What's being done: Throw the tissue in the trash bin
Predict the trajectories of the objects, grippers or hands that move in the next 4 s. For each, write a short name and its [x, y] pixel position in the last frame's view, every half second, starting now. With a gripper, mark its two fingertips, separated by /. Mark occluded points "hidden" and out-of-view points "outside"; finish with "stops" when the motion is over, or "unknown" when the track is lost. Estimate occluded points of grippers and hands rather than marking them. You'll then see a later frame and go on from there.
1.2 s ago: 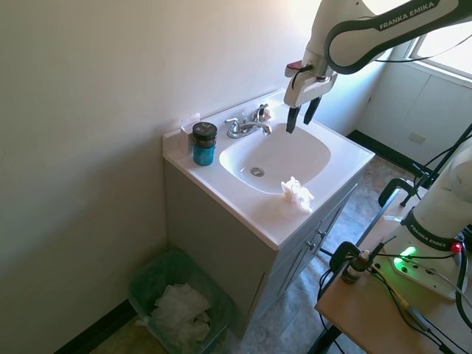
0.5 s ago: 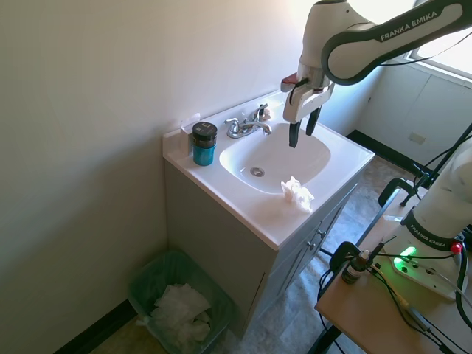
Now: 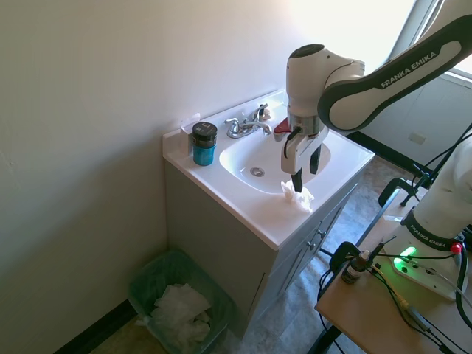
crumpled white tissue: [297, 195] [297, 195] [297, 195] [299, 195] [292, 193] [255, 198] [207, 211] [192, 219] [194, 221]
gripper: [313, 172]/[300, 189] [306, 182]/[293, 199] [301, 184]/[290, 198] [299, 188]/[292, 196] [295, 190]/[293, 191] [252, 188]/[252, 188] [195, 205]/[195, 205] [187, 213]/[187, 213] [191, 213]/[187, 218]

